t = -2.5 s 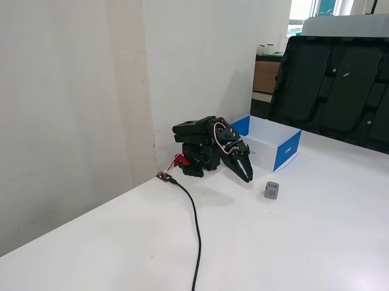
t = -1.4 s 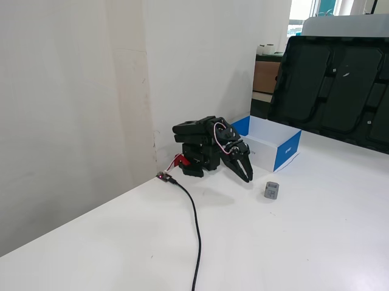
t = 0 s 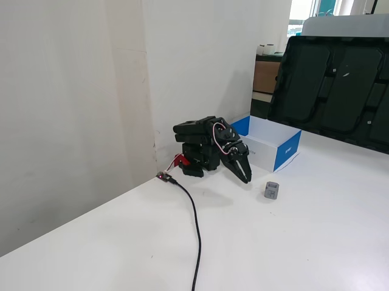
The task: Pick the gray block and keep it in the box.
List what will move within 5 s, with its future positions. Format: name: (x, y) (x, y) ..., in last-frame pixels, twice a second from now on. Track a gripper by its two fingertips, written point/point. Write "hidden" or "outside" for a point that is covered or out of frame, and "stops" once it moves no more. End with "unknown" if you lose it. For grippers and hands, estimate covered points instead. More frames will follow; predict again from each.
gray block: (272, 190) (272, 190) (272, 190) (272, 190) (272, 190) (272, 190) (272, 190) (272, 190) (272, 190) (271, 189) (273, 178)
black robot gripper: (246, 183)/(250, 181) (251, 180)/(255, 178) (255, 177)/(260, 175) (258, 176)/(266, 174) (258, 180)/(275, 178) (259, 184)/(283, 182) (259, 189)/(285, 188) (263, 192)/(286, 191) (264, 193)/(284, 192) (264, 192)/(281, 192) (266, 182)/(281, 182)

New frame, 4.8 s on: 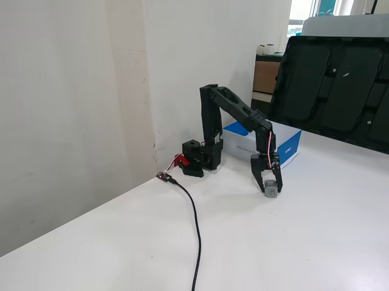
gray block: (271, 189) (276, 163) (280, 137) (275, 119) (267, 129) (272, 149) hidden hidden hidden hidden hidden
black robot gripper: (264, 192)/(280, 192) (270, 167)/(283, 166) (275, 143)/(286, 139) (272, 126)/(281, 121) (262, 123)/(270, 116) (263, 130)/(272, 123) (266, 144)/(271, 141) (261, 160)/(265, 158) (251, 174)/(255, 173) (246, 181)/(250, 179) (244, 183)/(248, 181)

